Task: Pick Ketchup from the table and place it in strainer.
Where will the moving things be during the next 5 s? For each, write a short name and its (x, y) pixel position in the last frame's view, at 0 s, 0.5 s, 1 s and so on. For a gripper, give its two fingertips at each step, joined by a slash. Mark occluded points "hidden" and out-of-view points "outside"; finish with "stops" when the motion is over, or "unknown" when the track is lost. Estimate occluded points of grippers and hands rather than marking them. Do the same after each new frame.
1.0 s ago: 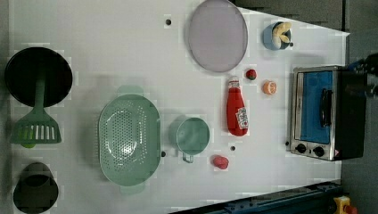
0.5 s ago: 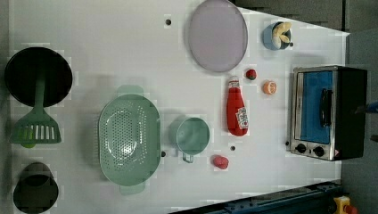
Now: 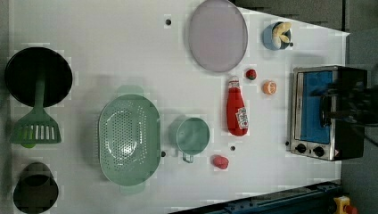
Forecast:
red ketchup bottle: (237, 110) (237, 110) (237, 110) (237, 110) (234, 110) (233, 109) (252, 108) (285, 109) (275, 111) (213, 125) (167, 137)
robot gripper: (311, 93)/(326, 115) (271, 107)/(282, 105) (254, 115)/(267, 115) (240, 116)/(255, 116) (228, 119)/(245, 119) (223, 120)/(242, 120) (241, 120)/(261, 120) (272, 122)/(294, 123) (260, 125)/(284, 127) (200, 142)/(222, 142) (152, 152)/(177, 153)

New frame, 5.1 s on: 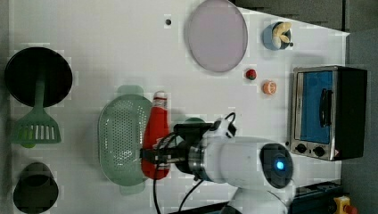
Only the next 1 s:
red ketchup bottle: (157, 140) (140, 143) (131, 145)
robot gripper: (141, 154)/(167, 155) (133, 151)/(158, 152) (137, 143)/(159, 144)

